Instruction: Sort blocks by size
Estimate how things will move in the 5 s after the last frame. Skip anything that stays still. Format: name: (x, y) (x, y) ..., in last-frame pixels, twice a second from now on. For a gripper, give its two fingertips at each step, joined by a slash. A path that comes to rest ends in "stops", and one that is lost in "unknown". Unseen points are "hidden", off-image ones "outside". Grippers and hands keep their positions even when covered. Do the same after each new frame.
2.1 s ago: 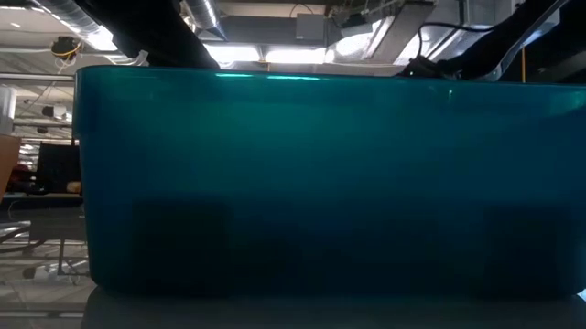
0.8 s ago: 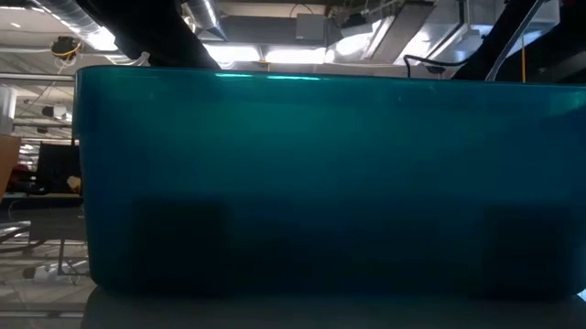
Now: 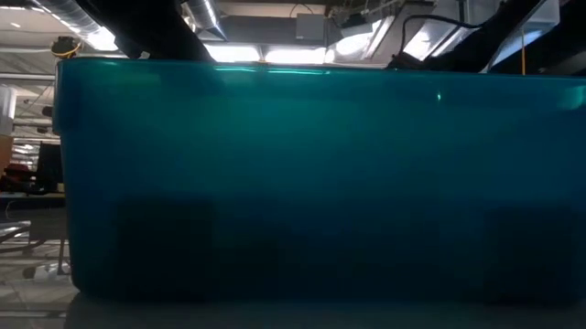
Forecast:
long wooden block: hidden hidden hidden hidden hidden (391, 71) (411, 48) (470, 137) hidden hidden hidden
right gripper: outside outside outside outside outside (381, 73)/(405, 68) (399, 44)/(428, 36) (385, 60)/(461, 48) (355, 60)/(423, 78) outside outside

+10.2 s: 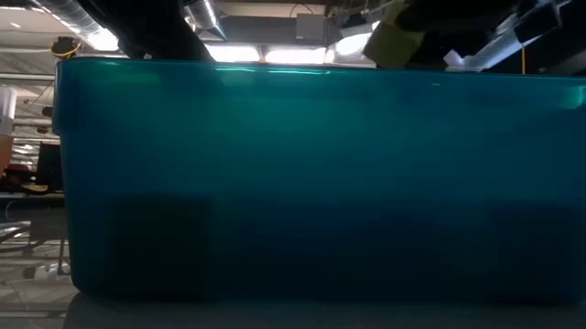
yellow block: (399, 33) (417, 48) hidden hidden hidden hidden hidden hidden hidden hidden hidden
tan wooden block: hidden hidden hidden hidden hidden hidden hidden hidden hidden (271, 38) (277, 9)
left gripper: outside outside outside outside outside outside outside outside (236, 128)/(264, 126) (255, 37)/(278, 38) (254, 9)/(295, 9)
right gripper: (385, 31)/(401, 20) (390, 53)/(417, 49) (353, 69)/(426, 73) (322, 44)/(389, 64) outside outside outside outside outside outside outside

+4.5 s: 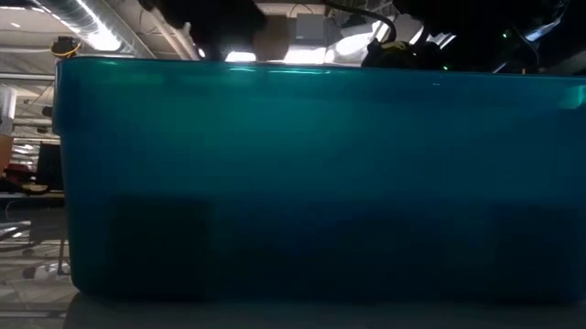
tan wooden block: (271, 38) (277, 9) hidden hidden hidden hidden hidden hidden hidden hidden hidden
left gripper: (255, 37)/(278, 38) (254, 9)/(295, 9) (241, 41)/(291, 33) (229, 73)/(287, 58) outside outside outside outside outside outside outside

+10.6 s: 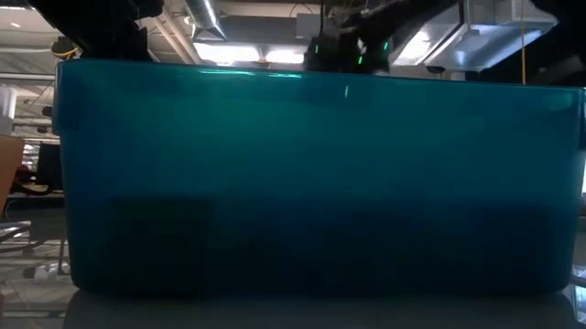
right gripper: outside outside outside (357, 58)/(388, 59) (344, 80)/(380, 82) (330, 101)/(371, 105) (322, 114)/(366, 119) outside outside outside outside

